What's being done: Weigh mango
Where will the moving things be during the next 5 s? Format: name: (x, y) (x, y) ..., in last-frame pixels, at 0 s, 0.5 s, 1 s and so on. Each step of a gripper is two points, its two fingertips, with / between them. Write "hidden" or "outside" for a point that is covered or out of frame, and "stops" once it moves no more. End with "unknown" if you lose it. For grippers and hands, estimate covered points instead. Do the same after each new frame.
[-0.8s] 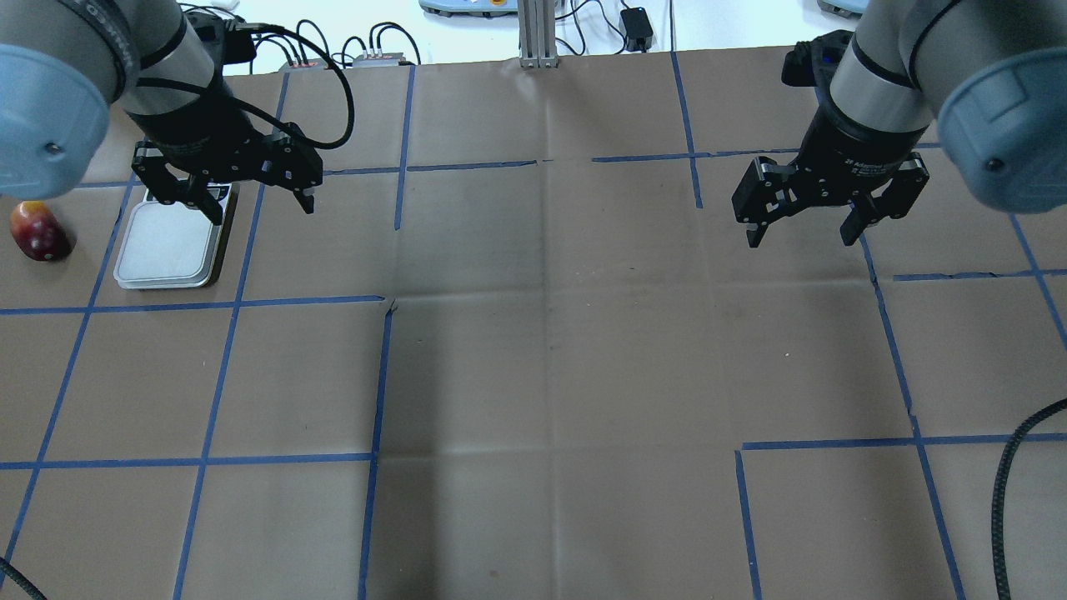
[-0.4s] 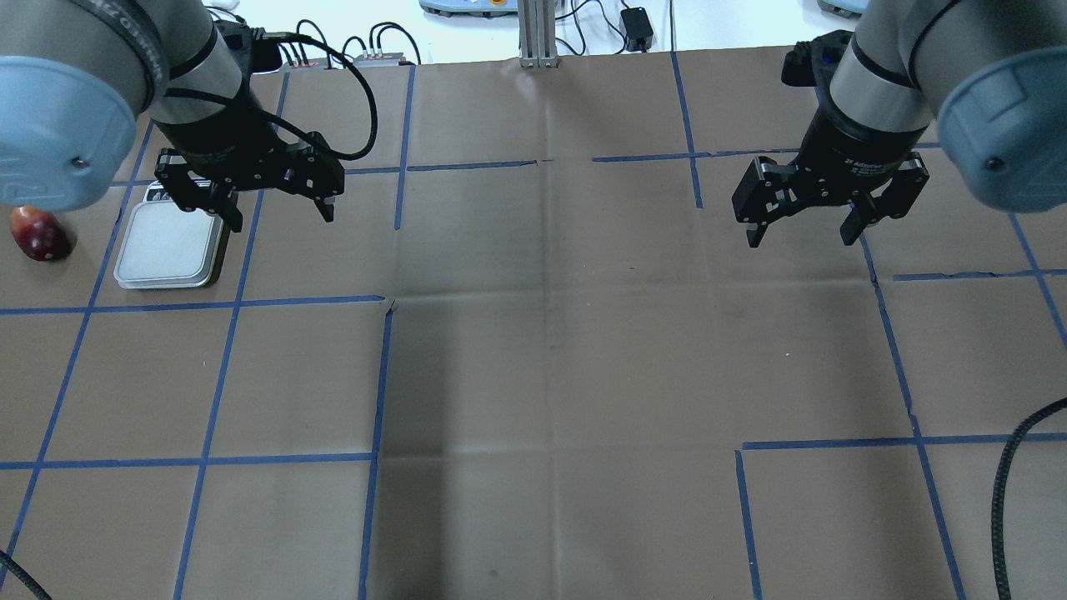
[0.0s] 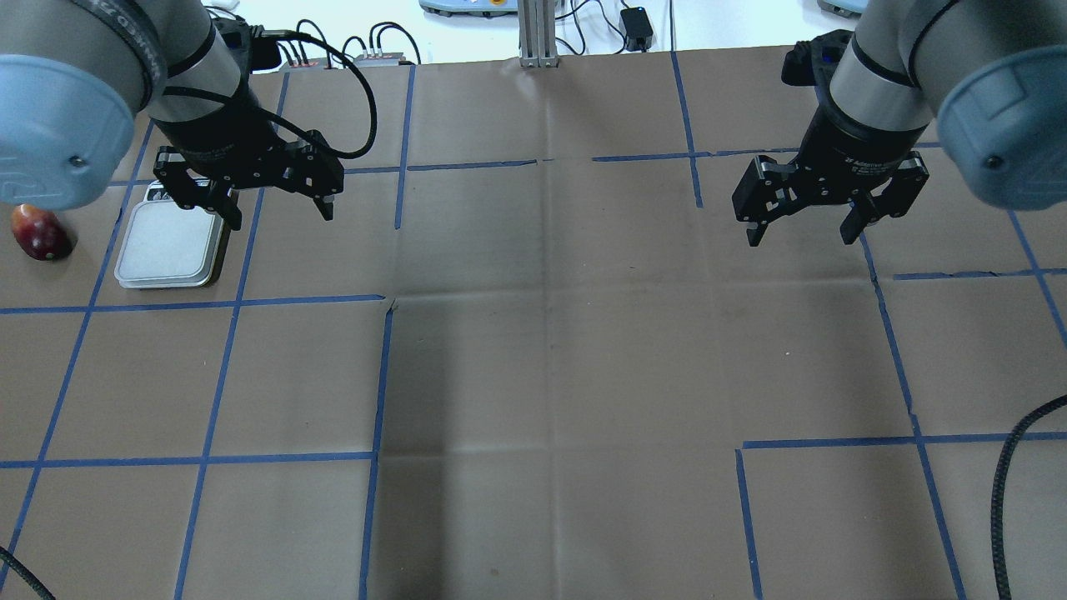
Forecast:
red-yellow mango: (40, 232) (40, 232) (40, 232) (40, 232) (40, 232) (39, 234) (49, 224) (102, 222) (149, 226) stops
robot's left gripper: (242, 224)/(325, 216) (197, 217)/(277, 210) (48, 205)/(118, 196) outside/(46, 197) outside/(49, 213) (25, 240)/(66, 222) (27, 226)/(62, 215) (103, 227)/(138, 221) (141, 217)/(186, 213) (142, 188)/(199, 184) (212, 185)/(286, 174)

